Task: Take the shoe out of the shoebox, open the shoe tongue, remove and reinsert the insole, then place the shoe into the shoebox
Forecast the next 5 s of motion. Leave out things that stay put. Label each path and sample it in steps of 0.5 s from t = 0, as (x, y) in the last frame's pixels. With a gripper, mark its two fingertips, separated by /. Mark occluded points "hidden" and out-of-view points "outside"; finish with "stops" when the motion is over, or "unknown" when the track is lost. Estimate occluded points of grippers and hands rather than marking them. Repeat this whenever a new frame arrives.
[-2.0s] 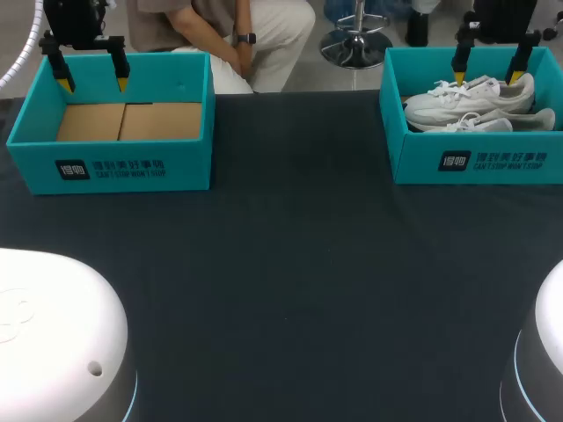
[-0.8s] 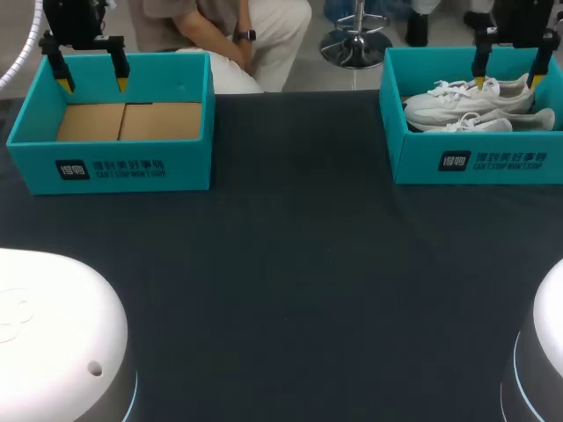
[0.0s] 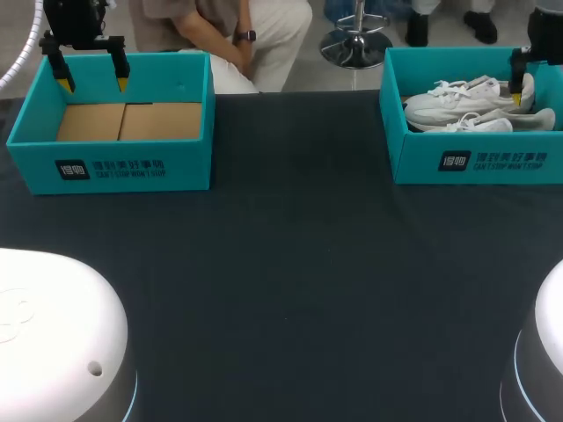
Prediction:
white sneaker: (485, 136) (485, 136) (485, 136) (485, 136) (485, 136) (484, 136) (482, 136) (481, 135) (491, 114) (510, 73) (524, 35)
robot's right gripper: (519, 105)/outside (521, 99)/outside (525, 112)/outside (525, 116)/outside (516, 124)/(557, 121) (517, 127)/(557, 124) (530, 127)/(549, 125) (541, 123)/(544, 123) (559, 102)/(561, 102) outside outside

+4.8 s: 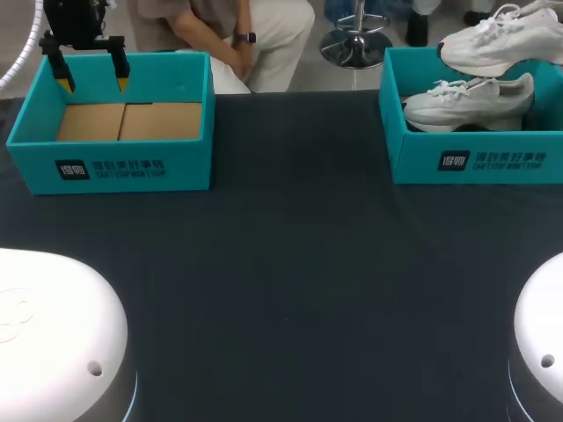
white sneaker: (523, 40) (526, 28) (525, 28) (523, 28) (486, 46) (447, 96) (420, 119) (396, 142) (382, 164) (368, 185) (362, 190)
robot's right gripper: outside outside outside outside outside (531, 66)/(535, 66) (492, 100)/(497, 100) (484, 108)/(488, 108) (483, 108)/(487, 108) (461, 154)/(466, 154) (450, 178)/(455, 178)

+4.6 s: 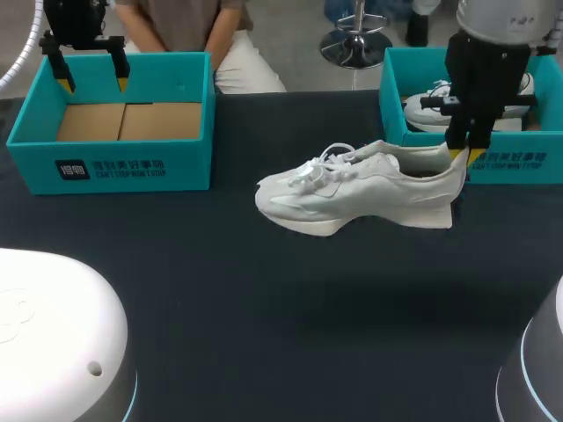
white sneaker: (365, 189) (362, 191) (358, 193) (352, 195) (343, 228) (333, 244) (327, 257) (324, 263) stops
robot's right gripper: (457, 163)/(462, 163) (451, 179)/(456, 179) (451, 177)/(455, 177) (441, 174)/(446, 174) (426, 206)/(430, 206) (408, 224)/(412, 224) (402, 238)/(406, 238) (393, 245)/(401, 245) (385, 229)/(426, 222) (399, 233)/(434, 204) (405, 230)/(429, 192)

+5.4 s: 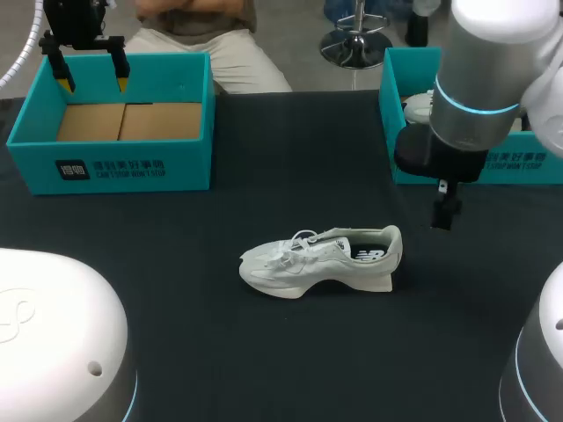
robot's right gripper: (439, 227)/(444, 184) (472, 232)/(452, 189) (476, 233)/(454, 190) (477, 233)/(454, 190) (476, 230)/(456, 188) (476, 233)/(458, 193) (472, 248)/(458, 207) (475, 250)/(461, 209) (473, 254)/(461, 212) (463, 268)/(452, 227) (455, 277)/(450, 237)

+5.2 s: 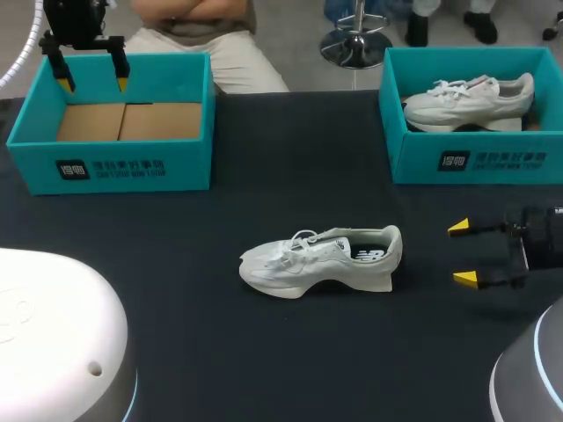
robot's left gripper: (74, 91)/(120, 90) (74, 91)/(120, 90) (74, 91)/(120, 90) (74, 91)/(120, 90) (74, 91)/(120, 90) (74, 91)/(120, 90) (74, 91)/(120, 90) (74, 91)/(120, 90) (74, 91)/(120, 90) (107, 118)/(152, 117) (170, 152)/(215, 156)
robot's right gripper: (453, 276)/(449, 236) (451, 277)/(446, 237) (427, 277)/(422, 239) (407, 275)/(405, 238) (391, 279)/(388, 241) (384, 282)/(380, 246) (381, 281)/(376, 245) stops

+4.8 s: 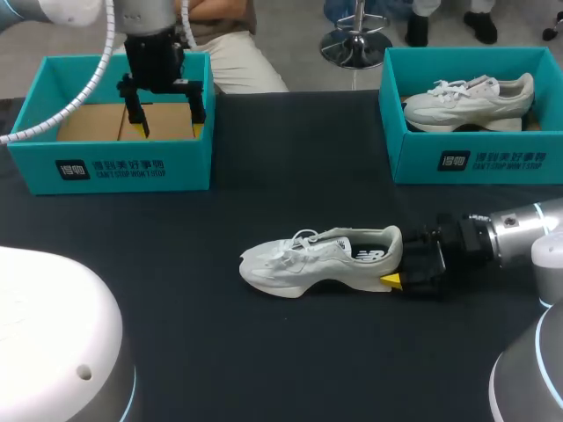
robot's left gripper: (148, 136)/(193, 136) (170, 157)/(216, 161) (181, 164)/(227, 168) (248, 193)/(294, 198) (275, 209)/(321, 216) (278, 207)/(324, 215) (303, 225)/(350, 230) (316, 238)/(361, 243) (311, 241)/(355, 247) (313, 249)/(357, 256) (325, 251)/(348, 255)

